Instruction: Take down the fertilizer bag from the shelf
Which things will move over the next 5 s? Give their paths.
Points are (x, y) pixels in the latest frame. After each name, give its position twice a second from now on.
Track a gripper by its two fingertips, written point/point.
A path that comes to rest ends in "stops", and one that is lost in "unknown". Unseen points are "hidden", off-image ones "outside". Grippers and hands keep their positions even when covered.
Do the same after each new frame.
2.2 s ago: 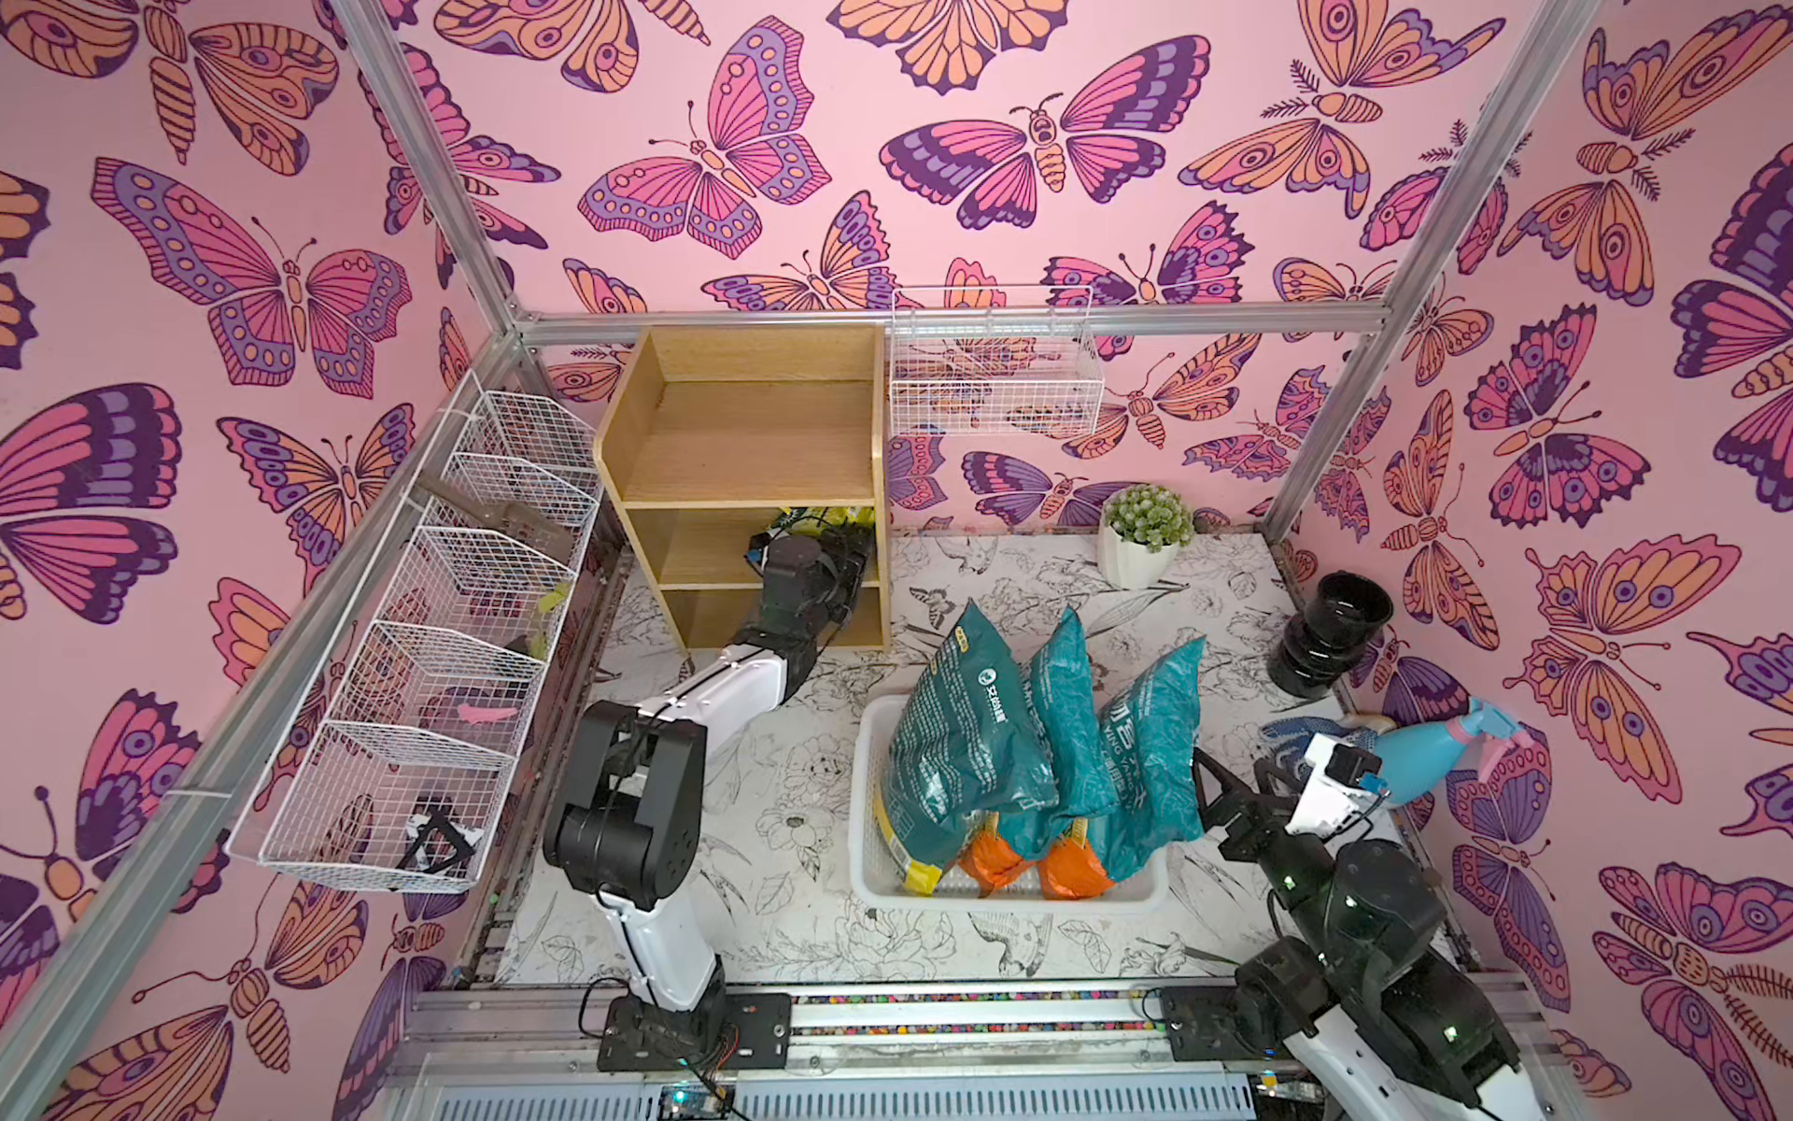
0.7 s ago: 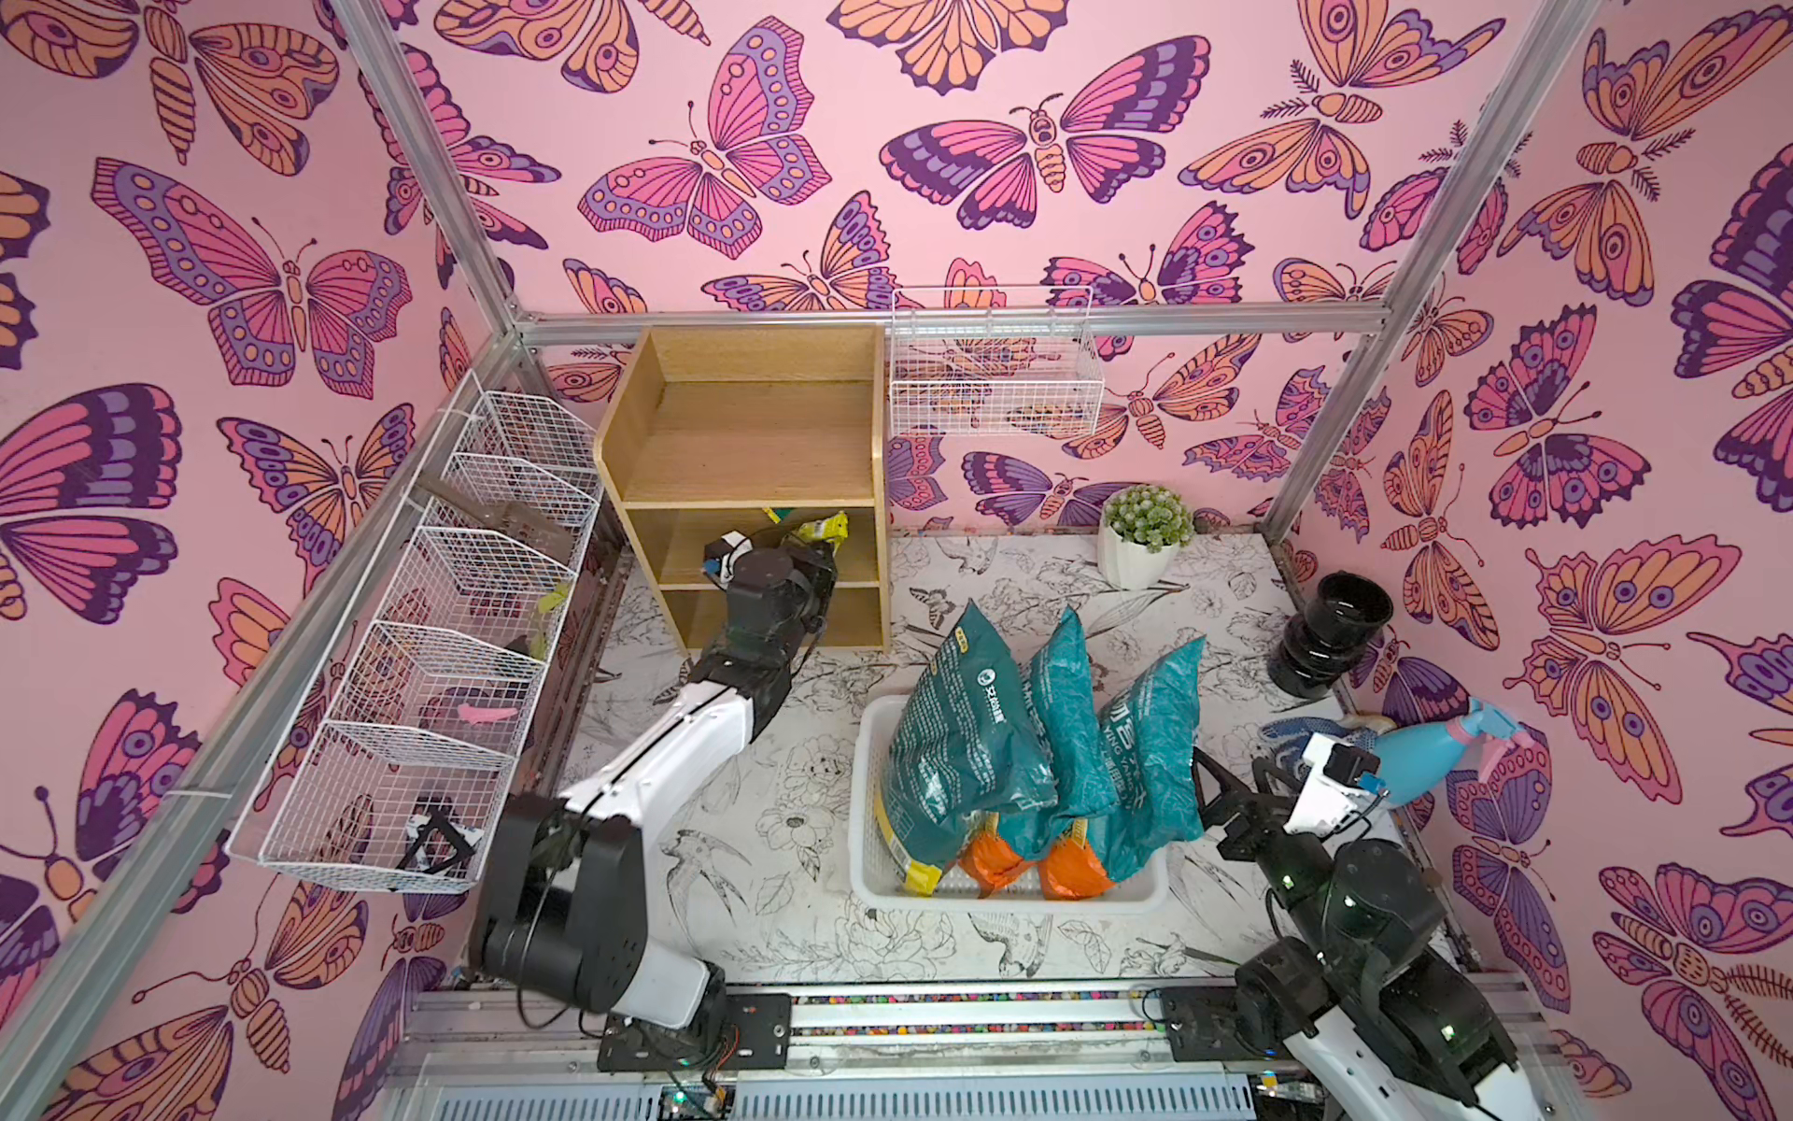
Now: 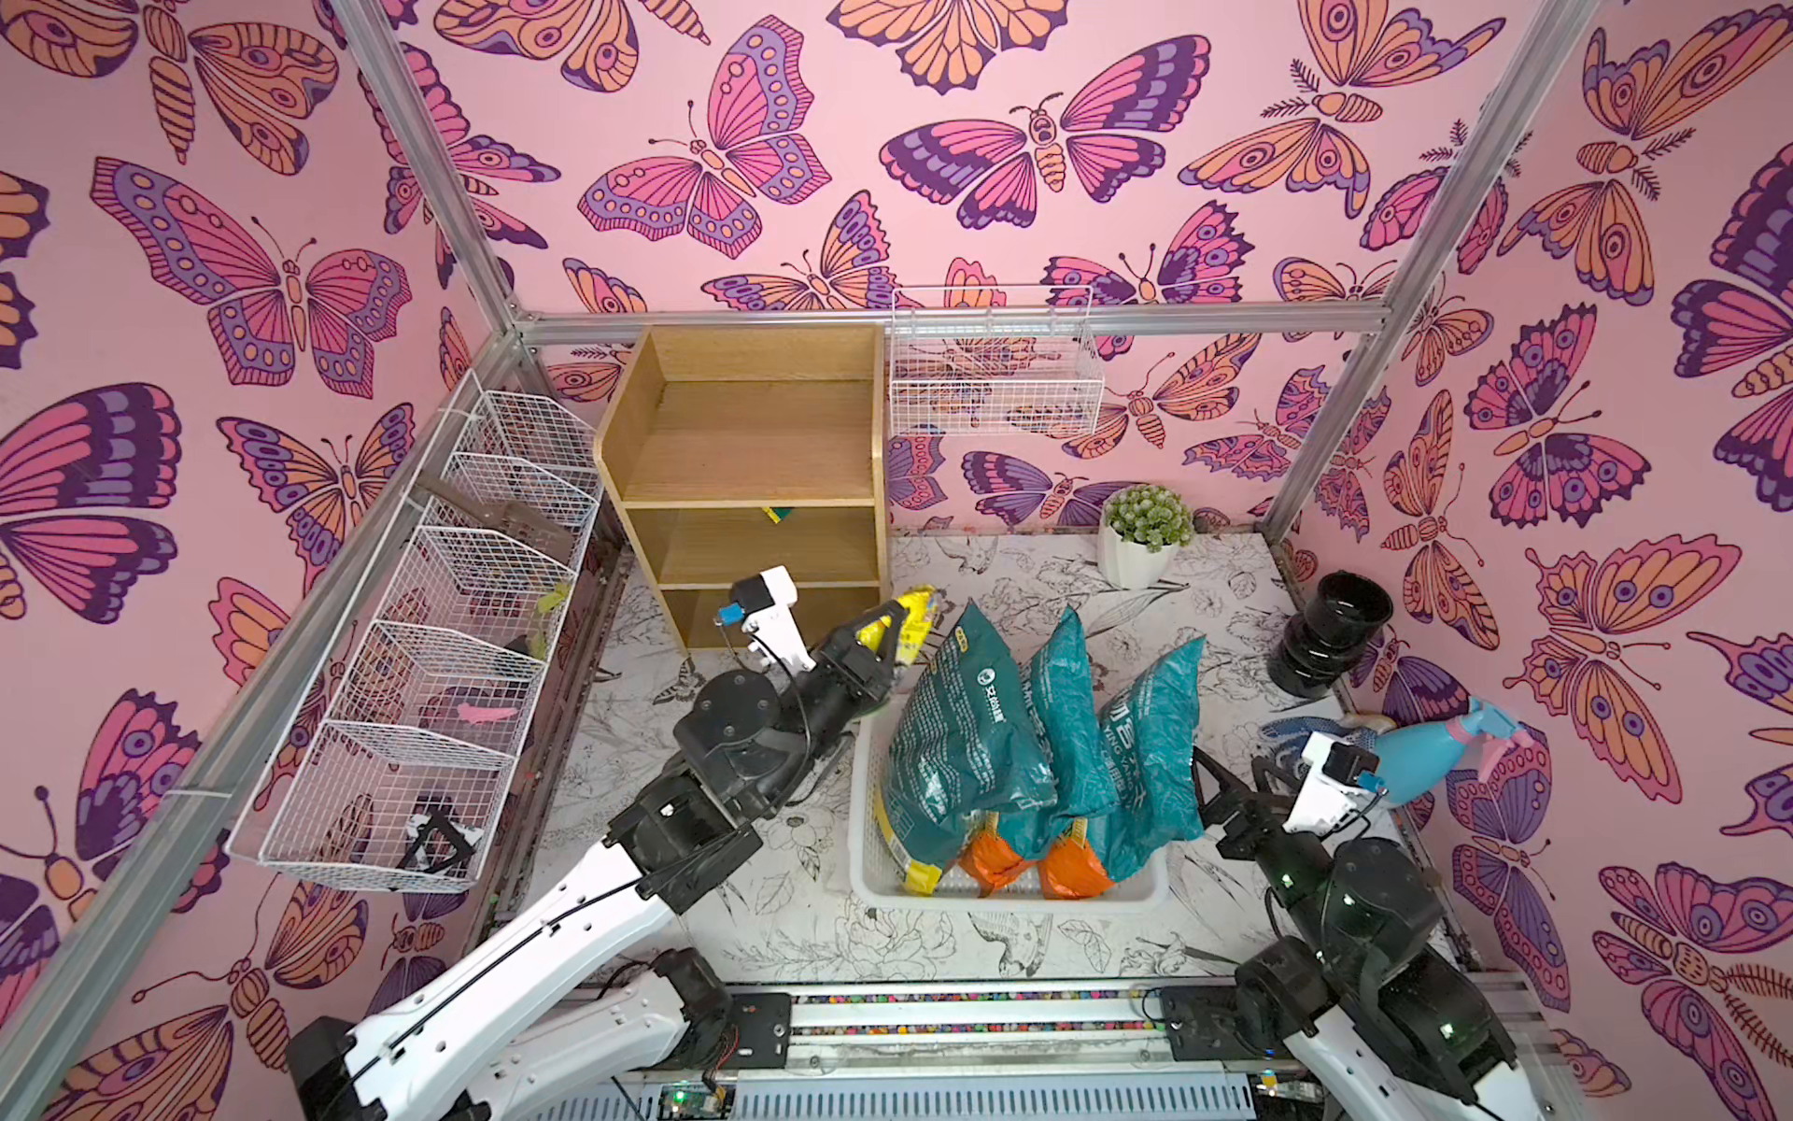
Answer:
yellow fertilizer bag: (896, 631) (1023, 758) (1080, 832) (1051, 849) (992, 857) (965, 863) stops
robot's left gripper: (899, 608)/(900, 607) (1026, 756)/(1027, 757) (1082, 819)/(1084, 820) (1003, 837)/(1004, 838) (951, 836)/(951, 836) (932, 844)/(933, 844) (879, 787)/(934, 798) (739, 672)/(785, 631) (788, 570)/(808, 533) (783, 543)/(795, 505) (781, 524)/(792, 488)

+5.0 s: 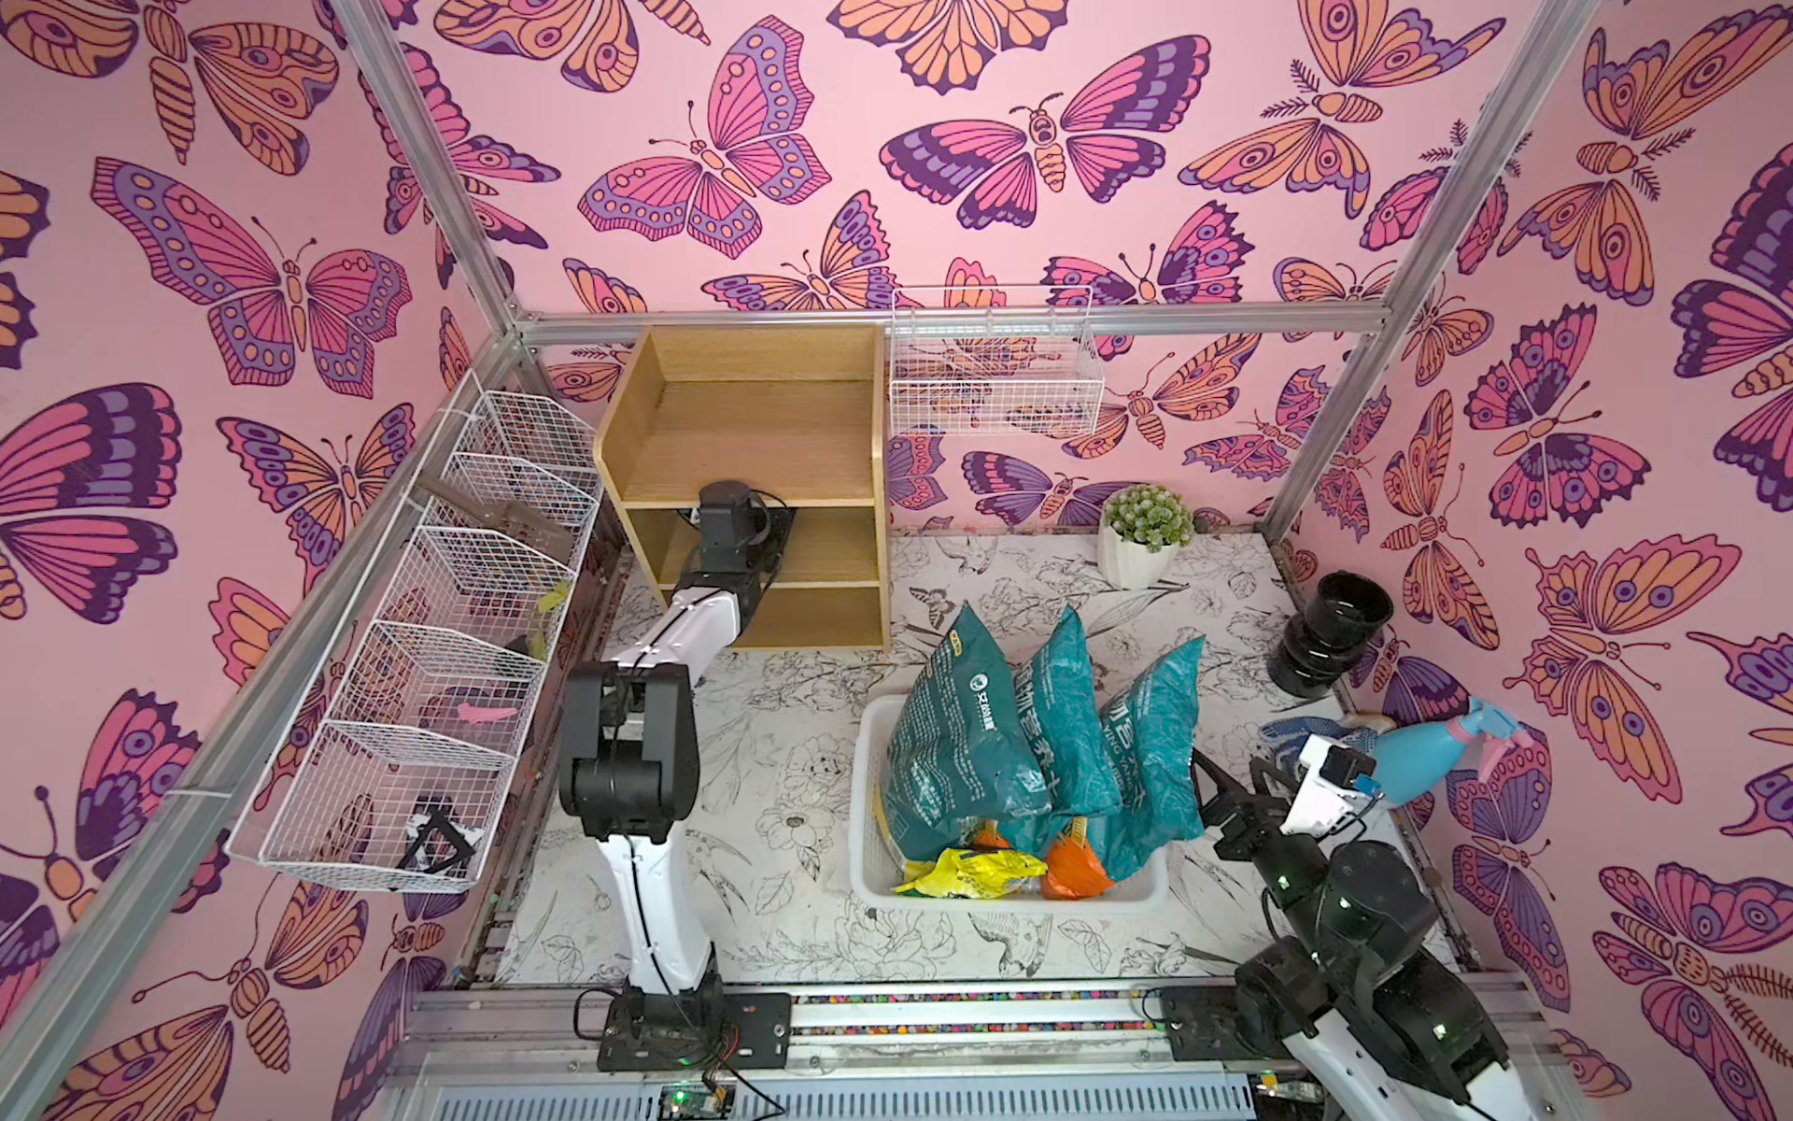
green and yellow fertilizer bag: hidden hidden hidden (786, 609) (905, 663) (1017, 749) (1130, 809) (1124, 862) (1110, 858) (1111, 863) (1101, 870)
robot's left gripper: (781, 524)/(793, 488) (784, 508)/(784, 508) (768, 541)/(768, 540) (764, 561)/(765, 560) (875, 652)/(875, 652) (1038, 758)/(1038, 759) (1108, 794)/(1109, 794) (1114, 842)/(1115, 842) (1092, 820)/(1093, 820) (1111, 823)/(1112, 823) (1065, 835)/(1066, 835)

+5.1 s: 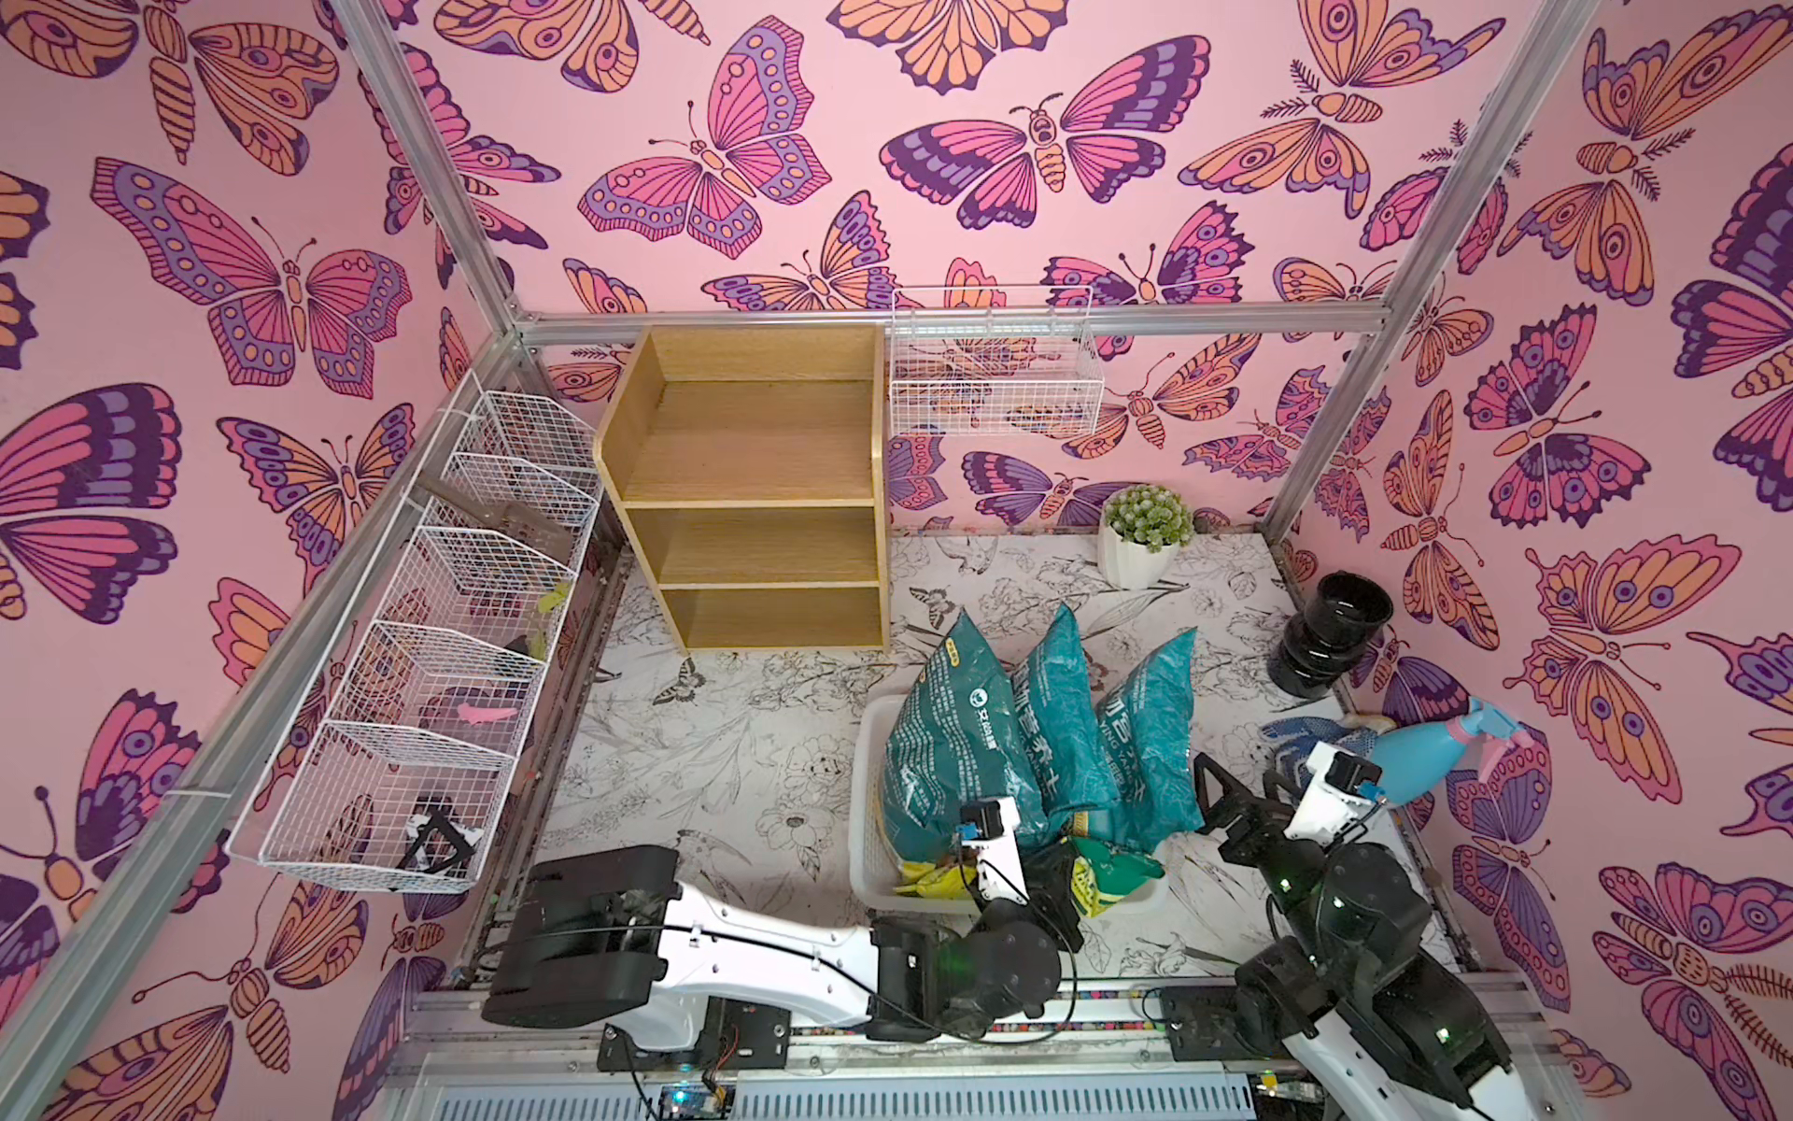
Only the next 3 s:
robot's left gripper: (1071, 848)/(1072, 848) (1027, 834)/(1105, 852) (1044, 761)/(1136, 800) (674, 691)/(756, 677) (629, 734)/(707, 701) (606, 759)/(673, 715) (657, 724)/(726, 702)
robot's right gripper: (1199, 756)/(1262, 772) (1197, 756)/(1260, 772) (1203, 754)/(1270, 770) (1261, 715)/(1346, 741) (1243, 658)/(1330, 676) (1217, 689)/(1292, 706) (1194, 682)/(1265, 693)

